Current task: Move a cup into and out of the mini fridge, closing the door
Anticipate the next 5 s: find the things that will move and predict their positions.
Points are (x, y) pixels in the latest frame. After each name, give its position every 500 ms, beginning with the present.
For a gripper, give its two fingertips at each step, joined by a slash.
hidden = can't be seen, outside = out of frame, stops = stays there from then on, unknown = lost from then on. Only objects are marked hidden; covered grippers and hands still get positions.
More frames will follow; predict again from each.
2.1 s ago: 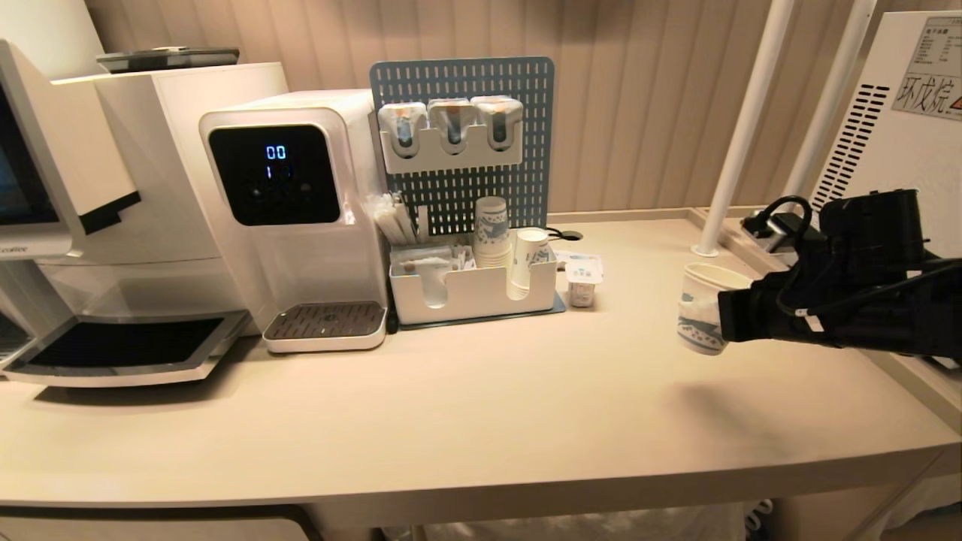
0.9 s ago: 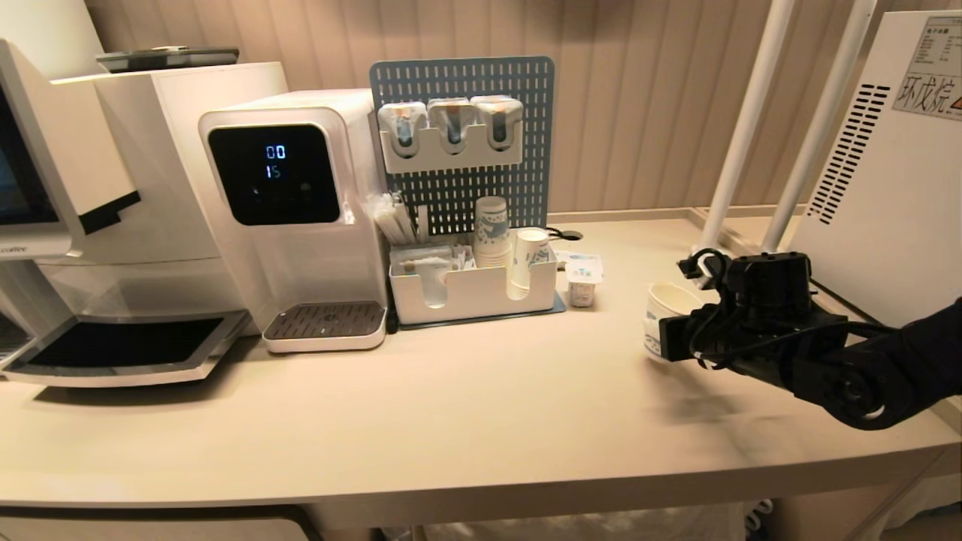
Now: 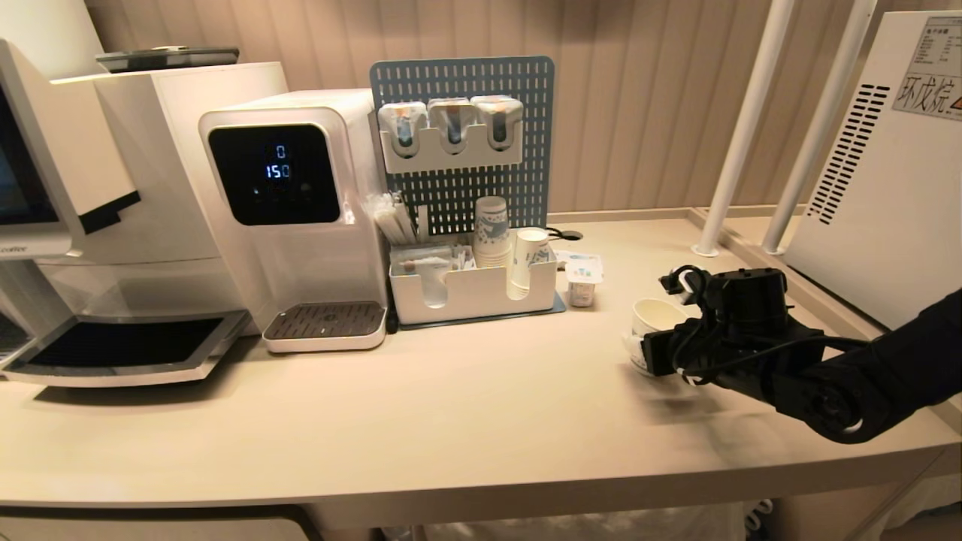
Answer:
robot's right gripper: (628, 347)/(676, 338) (625, 334)/(682, 324) (652, 342)/(719, 329) (765, 367)/(828, 351) (876, 370)/(879, 369) outside outside outside outside outside outside

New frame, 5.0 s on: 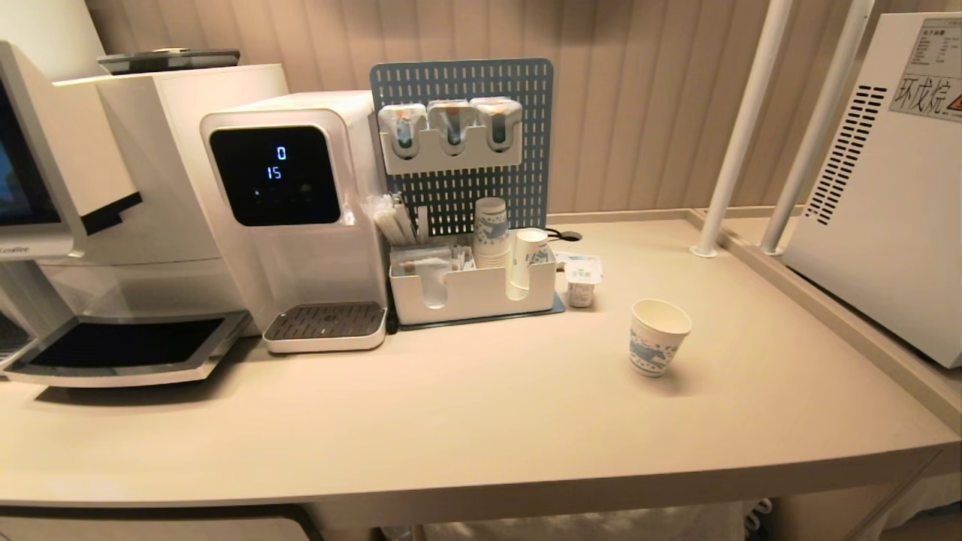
white paper cup with blue print: (658, 337) (646, 322) (622, 287) (609, 282) (591, 278) (536, 280) (481, 281) (426, 282) (371, 284) (316, 285) (269, 287)
glass mini fridge door: hidden hidden hidden hidden hidden hidden (942, 259) (925, 228) (903, 216) (882, 216) (865, 220)

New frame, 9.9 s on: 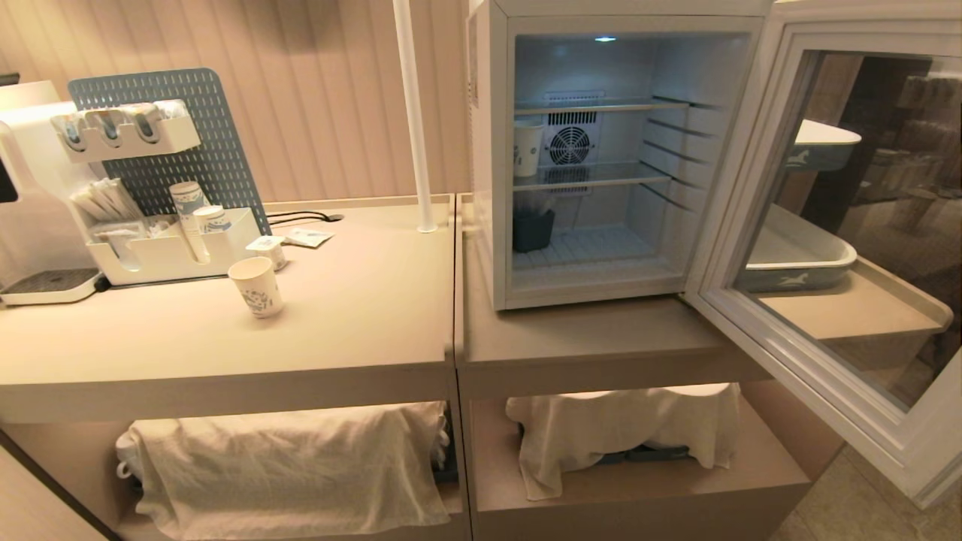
glass mini fridge door: (860, 221) (860, 221) (860, 221) (859, 223) (856, 226) (853, 228) (850, 230) (847, 233) (843, 235) (824, 234) (764, 222)
robot's right gripper: outside outside outside outside outside outside outside outside outside (955, 149)/(957, 151) (884, 133)/(886, 134)

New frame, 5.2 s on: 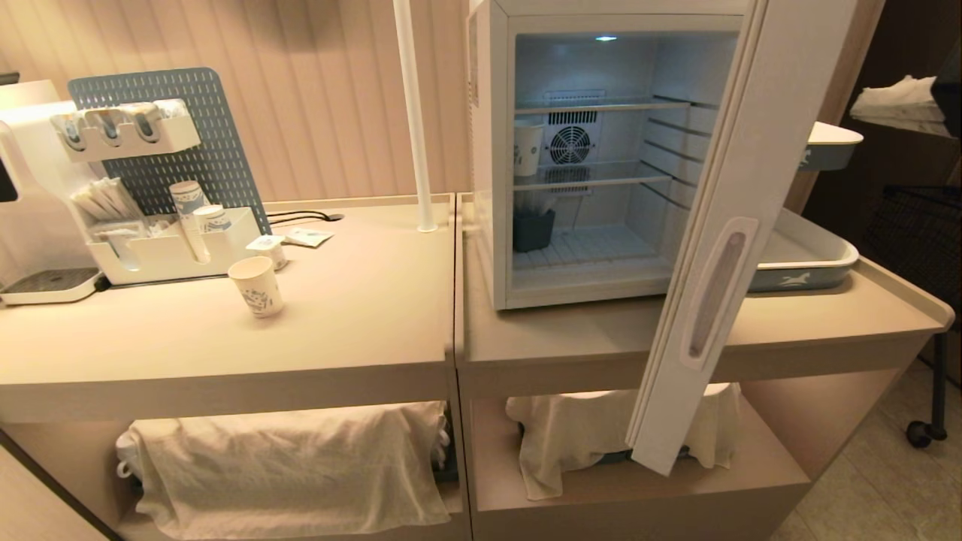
glass mini fridge door: (734, 215) (693, 201) (645, 171) (633, 162) stops
robot's right gripper: (844, 119)/(845, 121) (757, 113)/(759, 115) (693, 117)/(695, 119) (667, 127)/(668, 128) (657, 135)/(659, 136) (730, 175)/(732, 175) (877, 301)/(880, 301) outside outside outside outside

